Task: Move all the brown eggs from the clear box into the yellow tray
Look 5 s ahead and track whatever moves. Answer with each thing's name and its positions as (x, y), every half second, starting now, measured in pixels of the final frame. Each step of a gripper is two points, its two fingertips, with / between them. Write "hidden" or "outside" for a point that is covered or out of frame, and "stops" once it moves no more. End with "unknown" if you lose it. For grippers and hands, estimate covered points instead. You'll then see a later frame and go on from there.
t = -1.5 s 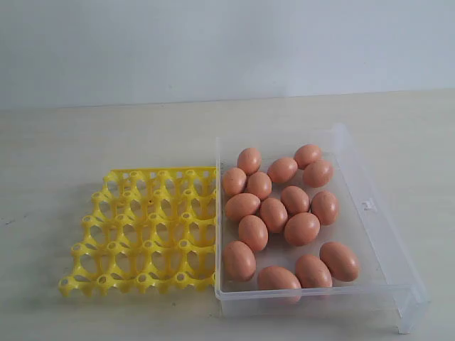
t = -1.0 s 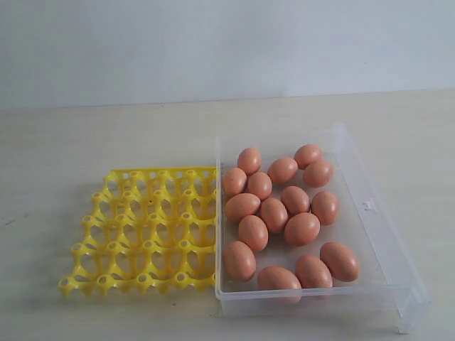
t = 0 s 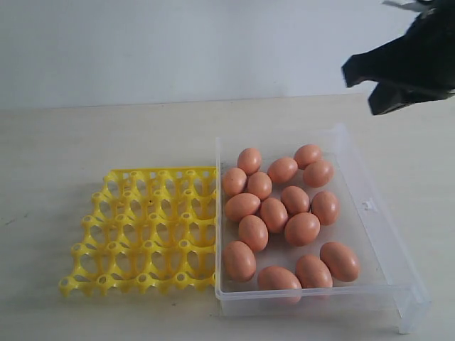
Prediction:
brown egg: (295, 200) (295, 200) (295, 200) (298, 205) (203, 94) (169, 120) (135, 145) (108, 166) (113, 182) stops
brown egg: (301, 229) (301, 229) (301, 229) (301, 228) (299, 225) (298, 225) (298, 225) (297, 225) (297, 225) (297, 225) (293, 225)
robot's right gripper: (372, 107)/(373, 107) (295, 167)/(336, 161) (285, 193)/(322, 186) (280, 208)/(314, 200) (180, 97)/(205, 85) (107, 117)/(136, 105) (91, 159)/(118, 147) (96, 174)/(122, 162) (106, 169)/(135, 156) (299, 78)/(299, 78) (319, 194)/(358, 177)

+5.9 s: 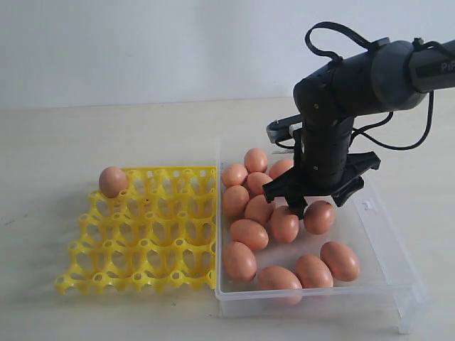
brown egg: (319, 217) (321, 217) (229, 114) hidden hidden (143, 177) stops
brown egg: (284, 224) (284, 224) (284, 224) (284, 224) (284, 224) (284, 224) (284, 224) (284, 224) (284, 224) (287, 222) (296, 213)
robot's right gripper: (299, 214)/(337, 202) (302, 220)/(333, 212) (209, 108)/(238, 101) (118, 150)/(145, 135) (119, 178)/(145, 162) (119, 180)/(150, 160) (149, 103)/(168, 92) (320, 142)/(328, 139) (276, 218)/(317, 216) (267, 218)/(305, 219) (278, 215)/(309, 212)

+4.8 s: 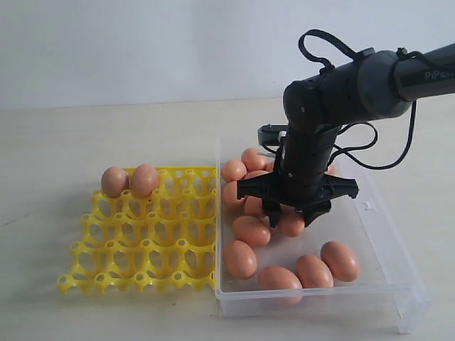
brown egg: (291, 221) (226, 137) (169, 125) hidden hidden (173, 182) stops
brown egg: (258, 206) (262, 206) (264, 206) (264, 206) (264, 206) (264, 206) (264, 206) (263, 207) (262, 207) (237, 177) (212, 146)
robot's right gripper: (273, 222)/(305, 222) (210, 121)/(239, 115) (148, 138)/(174, 125) (153, 166)/(178, 156) (151, 171)/(183, 159) (232, 89)/(233, 88) (271, 169)/(295, 174) (259, 179)/(294, 197) (253, 194)/(285, 215) (252, 201)/(280, 212) (206, 99)/(235, 102)

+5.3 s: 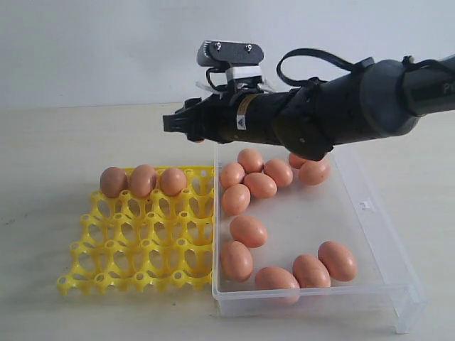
brown egg: (197, 128) (198, 139) (199, 150) (200, 158) (201, 166) (201, 180) stops
brown egg: (314, 171) hidden hidden hidden hidden (314, 171) (314, 171) (314, 171) (313, 173) (311, 177) (310, 180)
brown egg: (337, 261) (337, 261) (337, 261) (337, 261) (337, 261) (337, 261) (337, 261) (337, 261) (340, 260) (347, 258) (352, 257)
clear plastic box: (310, 227) (310, 227) (310, 227) (310, 227) (310, 227) (310, 227) (310, 227) (310, 227) (312, 227) (318, 226) (322, 224)
robot's right gripper: (179, 119)/(207, 116) (175, 155)/(201, 151) (182, 165)/(206, 157) (187, 156)/(212, 149) (185, 162)/(214, 157) (277, 130)/(277, 130) (317, 153)/(340, 158) (314, 132)/(340, 163) (314, 151)/(336, 180) (311, 164)/(326, 184) (307, 137)/(333, 145)

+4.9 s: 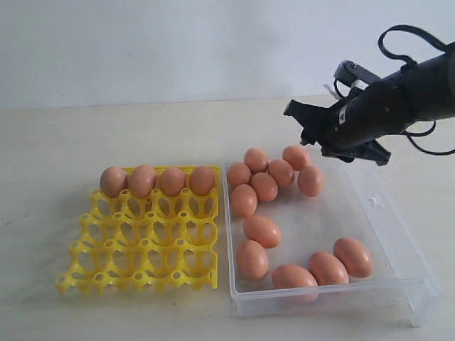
brown egg: (310, 180) (309, 179) (308, 179) (307, 182) (305, 185) (285, 174) (236, 146) (187, 117) (138, 134) (102, 162) (96, 172)
robot's right gripper: (304, 139)/(327, 151) (309, 156)/(349, 166) (300, 163)/(337, 181) (305, 167)/(322, 176) (298, 163)/(334, 182) (293, 167)/(329, 186) (294, 187)/(321, 202) (218, 118)/(247, 116) (108, 165)/(135, 147) (85, 175)/(111, 161) (81, 188)/(107, 177)

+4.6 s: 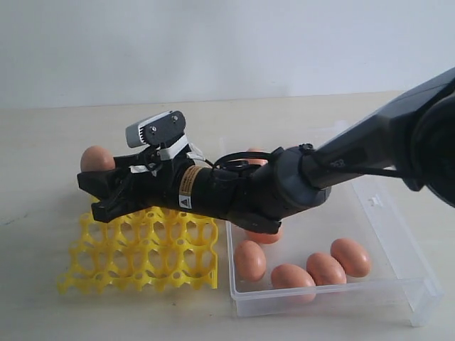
brown egg: (97, 163) (96, 174) (104, 184) (105, 193) (107, 201) stops
brown egg: (350, 258) (350, 258) (350, 258) (350, 258) (350, 258) (351, 258) (351, 258) (352, 260) (330, 207) (166, 117) (148, 172)
robot's right gripper: (83, 180)/(109, 166) (82, 190)/(107, 179) (90, 199)/(116, 188) (87, 201)/(119, 187) (84, 130)/(90, 127) (320, 185)/(321, 184) (328, 245)/(361, 221) (328, 263)/(361, 241) (303, 209)/(331, 191) (143, 121)/(173, 108) (127, 173)/(152, 165)

